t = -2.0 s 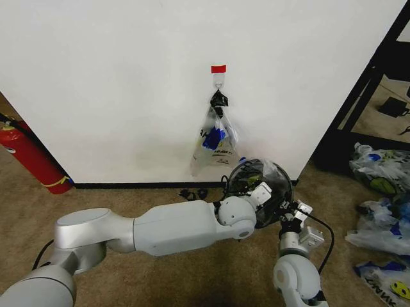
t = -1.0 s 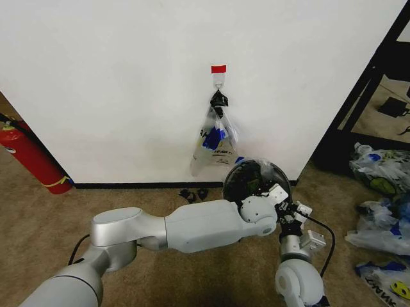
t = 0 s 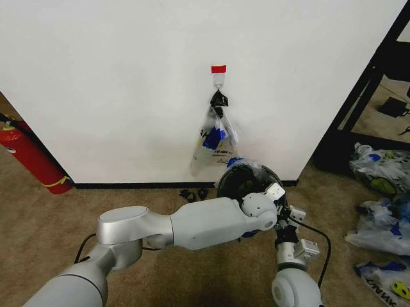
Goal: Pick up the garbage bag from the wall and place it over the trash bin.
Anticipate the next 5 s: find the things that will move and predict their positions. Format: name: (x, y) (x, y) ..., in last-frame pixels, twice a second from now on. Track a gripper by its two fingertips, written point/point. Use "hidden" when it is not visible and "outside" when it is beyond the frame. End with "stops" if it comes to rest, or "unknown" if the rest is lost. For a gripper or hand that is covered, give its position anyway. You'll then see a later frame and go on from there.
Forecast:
robot's left gripper: (264, 200)/(264, 200) (264, 199)/(264, 200) (262, 192)/(262, 192) (257, 190)/(257, 190) (259, 184)/(259, 184) (248, 188)/(248, 188) (247, 189)/(247, 189) (248, 200)/(248, 200) (258, 204)/(258, 204) (260, 196)/(260, 196) (270, 196)/(270, 196)

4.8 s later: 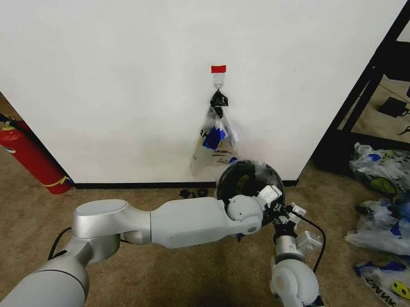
round trash bin: (249, 198) (247, 199) (248, 200) (239, 206) (227, 213) (215, 220) stops
translucent garbage bag with yellow smiley: (249, 198) (247, 199) (248, 200) (239, 205) (227, 212) (215, 219) (215, 220) (216, 220) stops
robot's left gripper: (274, 200)/(275, 200) (251, 186)/(251, 186) (257, 181)/(257, 181) (195, 165)/(195, 165) (108, 201)/(115, 198) (74, 220)/(97, 210) (80, 213)/(109, 202) (83, 211)/(113, 200) (90, 212)/(120, 202) (100, 212)/(129, 204) (111, 208)/(141, 205)
robot's right gripper: (275, 195)/(275, 195) (275, 195)/(275, 195) (277, 199)/(277, 199) (268, 205)/(268, 205) (239, 206)/(239, 206) (237, 211)/(237, 211) (250, 214)/(241, 208) (256, 213)/(238, 203) (270, 205)/(250, 202) (279, 198)/(262, 196) (355, 224)/(321, 219)

